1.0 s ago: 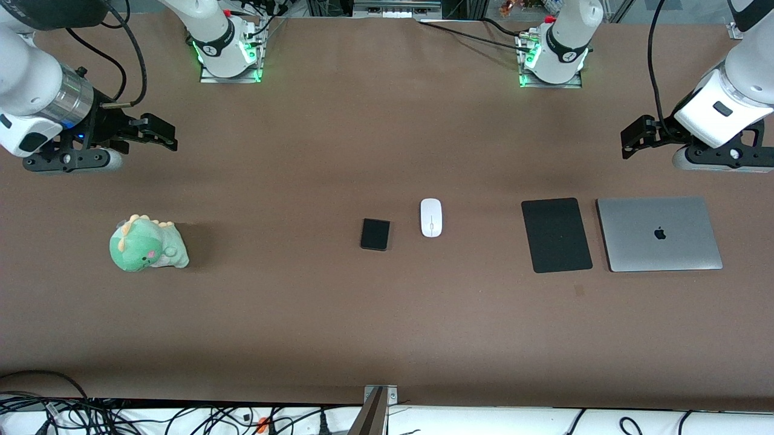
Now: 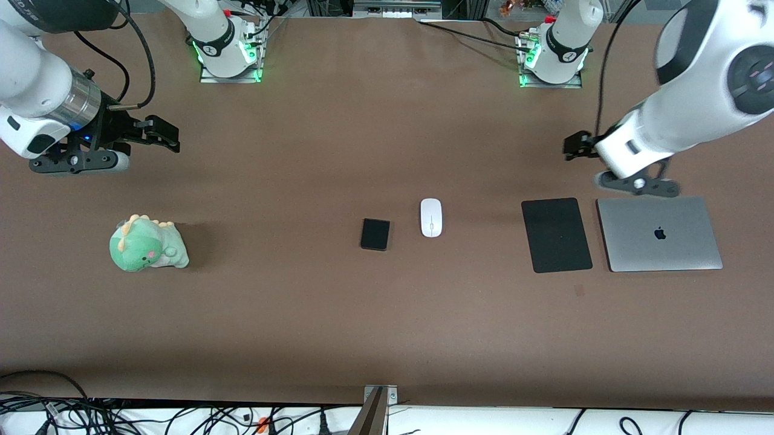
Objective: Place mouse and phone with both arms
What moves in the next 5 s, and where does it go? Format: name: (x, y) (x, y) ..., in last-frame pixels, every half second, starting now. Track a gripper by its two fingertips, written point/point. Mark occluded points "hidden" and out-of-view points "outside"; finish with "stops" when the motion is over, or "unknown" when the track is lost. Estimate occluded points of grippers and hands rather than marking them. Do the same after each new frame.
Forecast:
white computer mouse: (432, 217) (432, 217) hidden hidden hidden hidden hidden hidden hidden (556, 232) (556, 232)
small black phone: (375, 234) (375, 234) (375, 234) (375, 234) (375, 234) (375, 234) (375, 234) (375, 234) (375, 234) (375, 234) (348, 245)
robot's left gripper: (572, 155)/(616, 162) (473, 193)/(511, 198) (419, 216)/(452, 219) (412, 214)/(440, 216) (442, 219)/(463, 221) (549, 230)/(571, 235) (547, 230)/(568, 235) (545, 232)/(577, 240) (576, 230)/(615, 238) (607, 209)/(655, 218) (641, 178)/(694, 180)
robot's right gripper: (131, 152)/(176, 149) (143, 158)/(187, 154) (155, 172)/(199, 167) (167, 178)/(210, 173) (173, 180)/(216, 175) (260, 206)/(298, 206) (337, 219)/(370, 221) (351, 227)/(382, 230) (359, 229)/(389, 233) (363, 231)/(389, 234) (346, 238)/(372, 239)

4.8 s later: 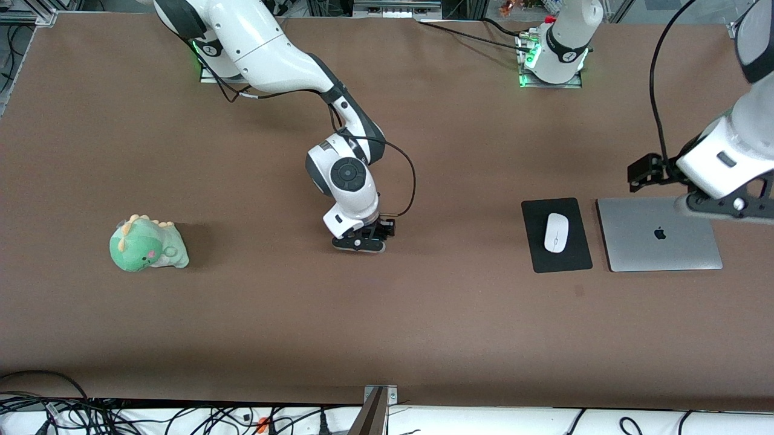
small black phone: (373, 237) (300, 262) (247, 261) stops
robot's left gripper: (633, 186)/(687, 191) (644, 168)/(693, 169) stops
robot's right gripper: (358, 233)/(384, 235) (288, 257)/(316, 254) (237, 262)/(263, 258) (225, 260)/(257, 256) (205, 229)/(242, 227) (176, 195)/(219, 191) (175, 194)/(217, 190) (169, 193)/(212, 189) stops

